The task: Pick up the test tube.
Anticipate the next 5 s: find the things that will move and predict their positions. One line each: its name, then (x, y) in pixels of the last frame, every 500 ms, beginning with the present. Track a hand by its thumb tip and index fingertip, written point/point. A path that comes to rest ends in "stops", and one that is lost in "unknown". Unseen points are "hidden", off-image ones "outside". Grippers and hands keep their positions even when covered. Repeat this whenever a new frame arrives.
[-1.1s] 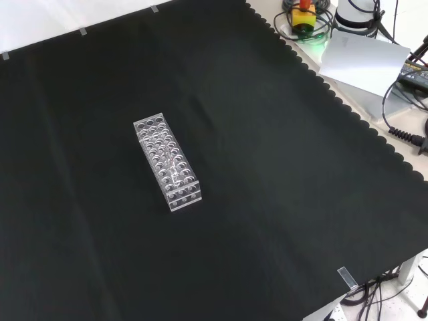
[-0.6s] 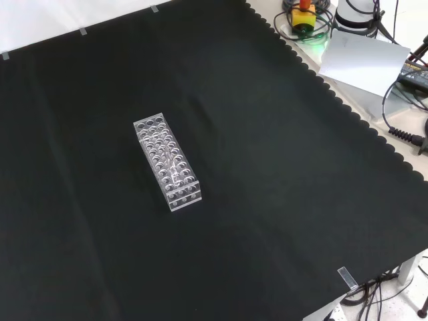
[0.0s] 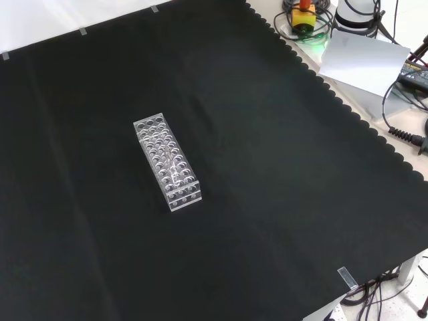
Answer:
white and black robot hand: outside outside (182, 58)/(126, 58) (183, 76)/(131, 80) (185, 108)/(139, 118) (189, 123)/(147, 135) (187, 133)/(146, 144) (188, 140)/(149, 151) (192, 144)/(156, 155) (196, 149)/(163, 160) (191, 156)/(166, 165)

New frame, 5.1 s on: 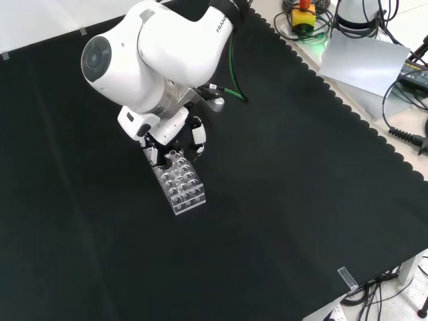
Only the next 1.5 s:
clear glass test tube: (177, 173) (181, 173) (177, 169) (170, 152)
white and black robot hand: (190, 158)/(167, 166) (186, 159)/(172, 165) (181, 156)/(165, 160) (176, 139)/(160, 142)

